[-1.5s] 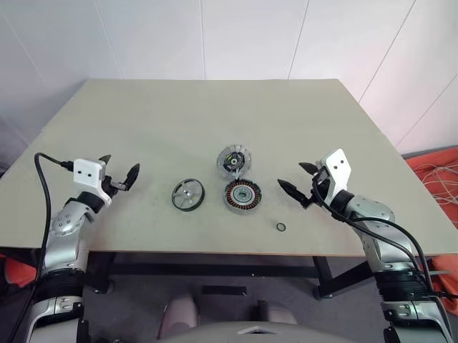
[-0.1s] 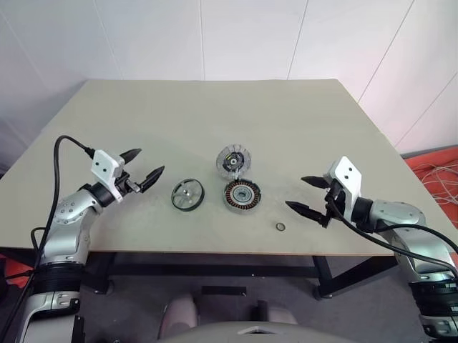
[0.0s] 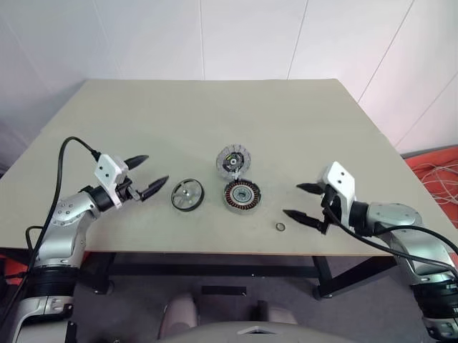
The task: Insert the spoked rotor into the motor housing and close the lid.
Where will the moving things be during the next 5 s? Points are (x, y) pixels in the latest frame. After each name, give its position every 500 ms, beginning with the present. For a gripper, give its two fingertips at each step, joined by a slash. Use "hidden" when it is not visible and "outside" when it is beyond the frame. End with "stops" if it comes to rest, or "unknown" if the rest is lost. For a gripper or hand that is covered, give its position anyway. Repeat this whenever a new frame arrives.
small metal ring: (281, 227) (281, 227) (281, 227) (281, 228) (273, 216) (256, 189) (242, 189) (239, 190) (243, 192) stops
left gripper: (149, 156)/(169, 176) (153, 163)/(172, 185) (158, 171)/(175, 195) (158, 172)/(175, 195) (157, 170)/(175, 193) (157, 167)/(174, 190) (162, 163)/(180, 186) stops
right gripper: (296, 186)/(282, 210) (289, 196)/(280, 223) (283, 206)/(277, 236) (280, 219)/(277, 234) (271, 210)/(270, 220) (254, 184)/(254, 193) (240, 184)/(239, 192) (237, 185)/(235, 193) (241, 186)/(239, 194) stops

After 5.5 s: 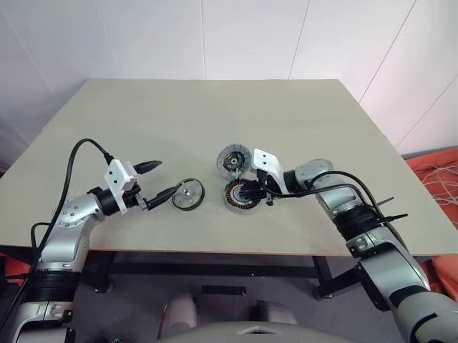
left gripper: (162, 161)/(182, 184) (162, 162)/(182, 184) (161, 162)/(182, 184) (161, 162)/(182, 184) (161, 162)/(182, 184) (161, 161)/(181, 183) (161, 160)/(180, 183) (161, 159)/(179, 182) (161, 158)/(178, 182) (155, 154)/(175, 175) (135, 142)/(158, 159)
right gripper: (240, 187)/(238, 194) (240, 187)/(238, 194) (240, 185)/(239, 191) (240, 184)/(240, 188) (240, 182)/(240, 186) (239, 182)/(239, 185) (238, 181)/(238, 185) (237, 181)/(237, 184) (240, 188)/(239, 191) (244, 177)/(244, 179) (246, 178)/(245, 186)

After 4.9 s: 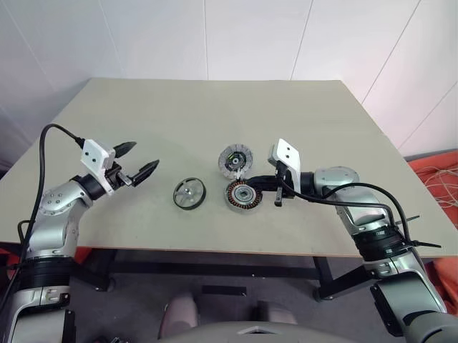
left gripper: (137, 142)/(160, 159) (130, 141)/(152, 158) (157, 180)/(159, 209) (166, 189)/(154, 219) (190, 184)/(184, 215) (162, 167)/(174, 181) (169, 182)/(175, 185) (177, 187)/(180, 191) (186, 191)/(184, 196) (192, 188)/(188, 195) (193, 185)/(190, 191)
right gripper: (245, 180)/(245, 184) (250, 167)/(244, 196) (253, 166)/(250, 197) (254, 166)/(250, 197) (255, 167)/(251, 198) (258, 168)/(253, 199) (256, 166)/(252, 197) stops

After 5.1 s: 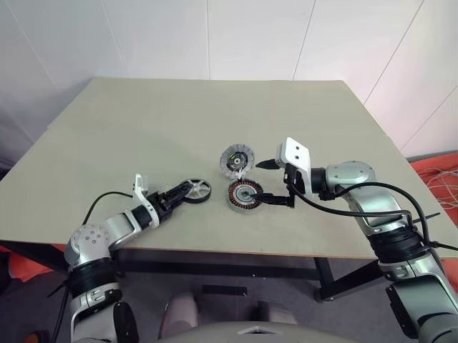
spoked rotor: (195, 191) (195, 189) (192, 186) (231, 163) (239, 174) (246, 183) (250, 185) (249, 189) (247, 192) stops
left gripper: (192, 184)/(190, 191) (190, 186)/(188, 191) (185, 182)/(182, 186) (222, 161)/(220, 166) (232, 170)/(229, 176) (240, 178)/(238, 183) (245, 178)/(241, 186) (246, 173)/(238, 188) (241, 168)/(231, 186) (224, 164)/(217, 180) (188, 153)/(182, 161)
right gripper: (255, 165)/(249, 195) (255, 165)/(249, 196) (273, 167)/(267, 197) (291, 166)/(284, 194) (291, 164)/(282, 193) (289, 164)/(281, 193) (288, 164)/(279, 192) (288, 164)/(279, 192) (286, 164)/(277, 193) (282, 165)/(273, 193) (265, 158)/(254, 182)

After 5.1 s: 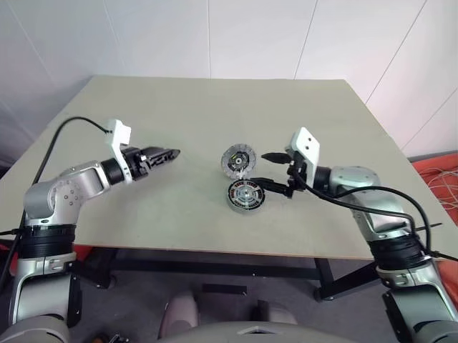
spoked rotor: (245, 194) (245, 194) (245, 194) (245, 194) (245, 194) (245, 194) (242, 192) (242, 192) (243, 191) (245, 189) (239, 184)
motor housing with copper coils: (244, 196) (244, 196) (244, 196) (244, 196) (244, 196) (244, 196) (242, 194) (242, 194) (243, 193) (245, 191) (239, 187)
round grey motor lid: (235, 161) (235, 161) (235, 161) (235, 161) (235, 161) (235, 161) (234, 159) (235, 159) (240, 158) (254, 156) (258, 159)
left gripper: (180, 151)/(174, 156) (158, 127)/(177, 144) (172, 142)/(188, 157) (174, 149)/(188, 165) (173, 156)/(187, 174) (172, 157)/(186, 174) stops
right gripper: (260, 156)/(249, 179) (245, 174)/(244, 177) (241, 185)/(240, 188) (256, 185)/(258, 192) (260, 176)/(275, 207) (256, 182)/(281, 202) (258, 189)/(285, 204) (255, 190)/(280, 203) (255, 189)/(273, 201) (248, 174)/(265, 198) (241, 170)/(251, 196)

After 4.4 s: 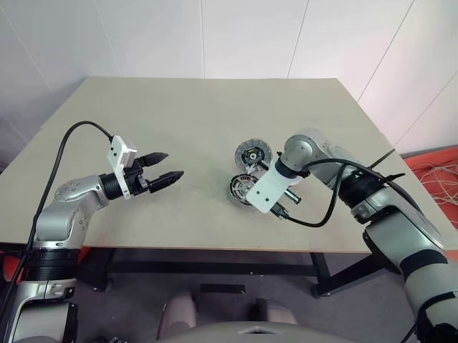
spoked rotor: (246, 189) (240, 185) (234, 181) (231, 179) (231, 181) (230, 179) (228, 179) (228, 179) (233, 179) stops
motor housing with copper coils: (246, 191) (240, 187) (234, 183) (231, 181) (231, 183) (230, 182) (228, 182) (228, 182) (233, 181) stops
round grey motor lid: (253, 156) (257, 159) (261, 161) (263, 162) (259, 156) (256, 156) (255, 156) (255, 156) (266, 161) (268, 166) (269, 170)
right gripper: (250, 174)/(268, 198) (242, 171)/(254, 196) (235, 168)/(241, 194) (229, 167)/(233, 195) (223, 171)/(235, 206) (213, 176)/(242, 191) (232, 178)/(258, 200) (235, 178)/(260, 201) (235, 169)/(250, 190) (230, 169)/(244, 191) (231, 170)/(242, 193)

